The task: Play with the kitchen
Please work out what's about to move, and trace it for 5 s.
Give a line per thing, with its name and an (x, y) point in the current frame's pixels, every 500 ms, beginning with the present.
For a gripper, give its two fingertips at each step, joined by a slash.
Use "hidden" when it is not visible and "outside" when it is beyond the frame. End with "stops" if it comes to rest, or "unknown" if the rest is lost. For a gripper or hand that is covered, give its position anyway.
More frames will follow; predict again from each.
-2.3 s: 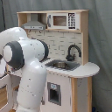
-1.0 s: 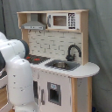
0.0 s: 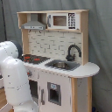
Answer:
robot gripper: outside outside (8, 72)/(14, 75) (12, 72)/(18, 75) (15, 72)/(21, 75) (16, 72)/(23, 74) (17, 72)/(25, 74) (19, 72)/(26, 74) (19, 71)/(27, 73) (18, 71)/(26, 73) (16, 71)/(25, 73)

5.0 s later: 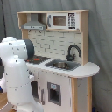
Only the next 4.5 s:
robot gripper: (16, 71)/(25, 73) (16, 71)/(24, 74) (16, 71)/(24, 74) (17, 70)/(23, 75) (17, 70)/(23, 76) (17, 70)/(23, 76) (18, 69)/(22, 76) (18, 69)/(22, 76) stops

